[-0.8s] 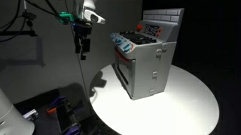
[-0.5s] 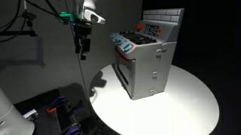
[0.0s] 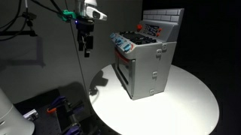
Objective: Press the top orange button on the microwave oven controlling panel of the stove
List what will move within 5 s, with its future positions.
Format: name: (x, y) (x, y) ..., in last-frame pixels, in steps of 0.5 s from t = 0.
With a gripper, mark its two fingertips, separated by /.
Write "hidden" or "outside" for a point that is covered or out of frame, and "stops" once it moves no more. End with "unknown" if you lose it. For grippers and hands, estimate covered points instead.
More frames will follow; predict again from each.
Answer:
black robot gripper: (87, 57)/(81, 51) (103, 48)/(97, 43) (118, 40)/(112, 36) (135, 32)/(129, 29) (145, 31)/(140, 29) (147, 31)/(141, 29) (151, 32)/(145, 29) (157, 32)/(151, 29) (161, 33)/(155, 30) (162, 34)/(156, 30) (163, 34)/(157, 30)

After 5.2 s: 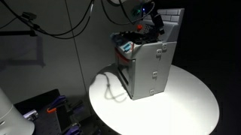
black robot gripper: (163, 34)/(157, 30) (162, 33)/(157, 30) (161, 33)/(157, 29) (160, 33)/(156, 30) (159, 33)/(156, 31) (159, 34)/(156, 31) (160, 35)/(157, 32) (162, 35)/(159, 32) (161, 33)/(157, 31) (152, 31)/(146, 29) (137, 31)/(130, 29)

